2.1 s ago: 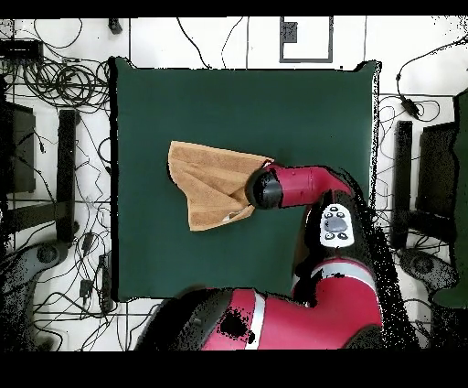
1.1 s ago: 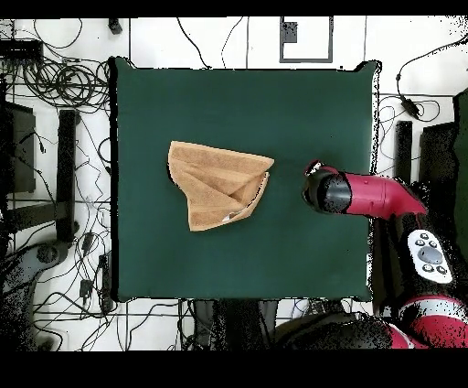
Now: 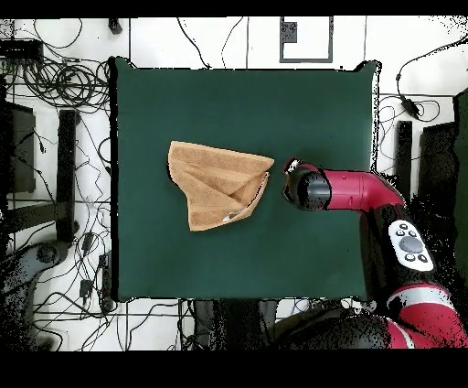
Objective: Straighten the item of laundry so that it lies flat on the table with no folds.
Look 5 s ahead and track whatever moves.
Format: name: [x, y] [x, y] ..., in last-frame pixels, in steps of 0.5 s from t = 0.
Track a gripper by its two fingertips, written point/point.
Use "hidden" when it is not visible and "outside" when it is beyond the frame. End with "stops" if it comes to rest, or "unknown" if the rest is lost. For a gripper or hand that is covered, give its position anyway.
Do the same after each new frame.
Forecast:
orange towel: [216, 184] [216, 184] [216, 184] [213, 184] stops
gripper: [298, 165]/[309, 173] [282, 163]/[293, 170] [269, 161]/[281, 167] [255, 163]/[267, 169] [234, 161]/[246, 166] [234, 160]/[246, 166] [240, 160]/[252, 166] [265, 159]/[276, 166] [309, 161]/[320, 170] [319, 162]/[330, 172] [310, 162]/[321, 171]

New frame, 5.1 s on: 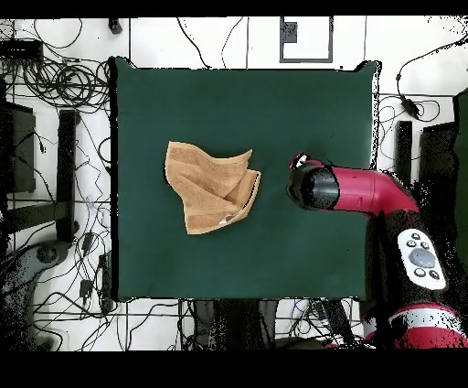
orange towel: [211, 187] [211, 187] [211, 187] [210, 187] [210, 187] [210, 187] [212, 185] [213, 184] [214, 183] [222, 180] [240, 174]
gripper: [306, 161]/[318, 170] [289, 161]/[301, 169] [268, 158]/[281, 165] [242, 160]/[255, 166] [229, 160]/[241, 167] [242, 168]/[253, 177] [254, 174]/[262, 184] [256, 171]/[265, 181] [259, 171]/[267, 181] [265, 165]/[274, 175] [286, 161]/[295, 171]

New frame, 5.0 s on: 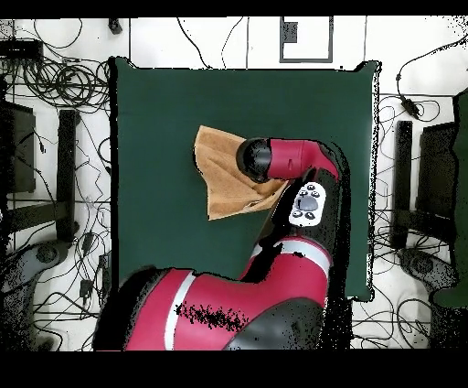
orange towel: [240, 174] [255, 170] [263, 167] stops
gripper: [286, 161]/[295, 171] [304, 164]/[313, 174] [318, 168]/[318, 168] [318, 168]/[318, 168] [317, 164]/[317, 164] [322, 156]/[322, 156] [318, 154]/[318, 154] [311, 148]/[318, 158] [311, 146]/[320, 157] [313, 145]/[322, 156] [309, 164]/[318, 175]

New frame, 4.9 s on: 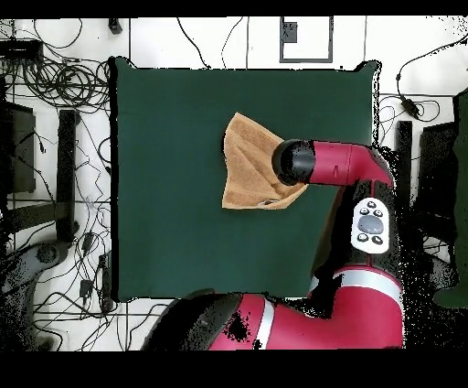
orange towel: [265, 167] [265, 167] [265, 167] [265, 167] [267, 167] [267, 167] [268, 167] [269, 168] [273, 172] [278, 176] [279, 177]
gripper: [310, 162]/[319, 173] [304, 179]/[313, 189] [307, 184]/[316, 194] [308, 184]/[318, 194] [309, 182]/[319, 192] [311, 183]/[311, 184] [312, 182]/[312, 182] [312, 184]/[312, 184] [318, 196]/[318, 196] [319, 201]/[319, 201] [319, 202]/[319, 202]

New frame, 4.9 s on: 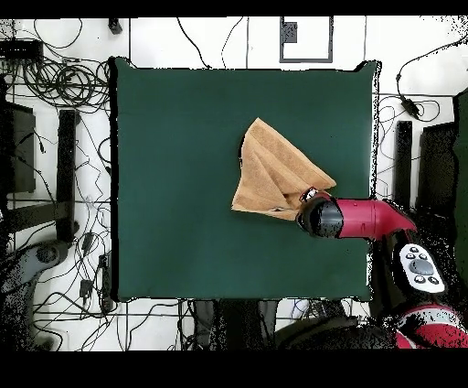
orange towel: [279, 177] [280, 177] [281, 180] [282, 181] [282, 182] [282, 186] [283, 193] [283, 193] [286, 192] [290, 190] [292, 187]
gripper: [319, 202]/[319, 202] [318, 205]/[318, 205] [316, 211]/[316, 211] [314, 214]/[314, 214] [315, 215]/[315, 215] [313, 221]/[313, 221] [311, 232]/[311, 232] [312, 231]/[312, 231] [320, 226]/[320, 226] [330, 216]/[330, 216] [337, 209]/[337, 209]

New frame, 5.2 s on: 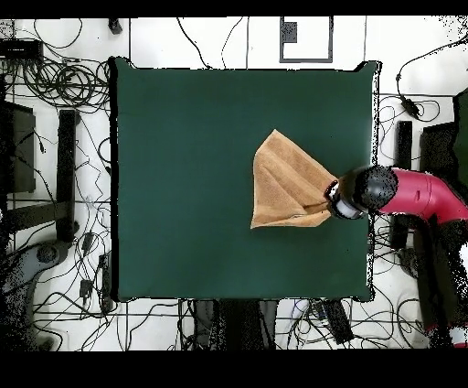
orange towel: [293, 186] [295, 184] [296, 183] [297, 181] [298, 179] [302, 175] [304, 172] [304, 171] [306, 169] [309, 169] [311, 169]
gripper: [340, 204]/[340, 204] [343, 201]/[343, 201] [344, 200]/[344, 200] [346, 195]/[346, 195] [351, 194]/[351, 194] [356, 189]/[356, 189] [360, 182]/[360, 182] [357, 178]/[357, 178] [363, 179]/[363, 179] [362, 184]/[362, 184] [358, 193]/[358, 193]

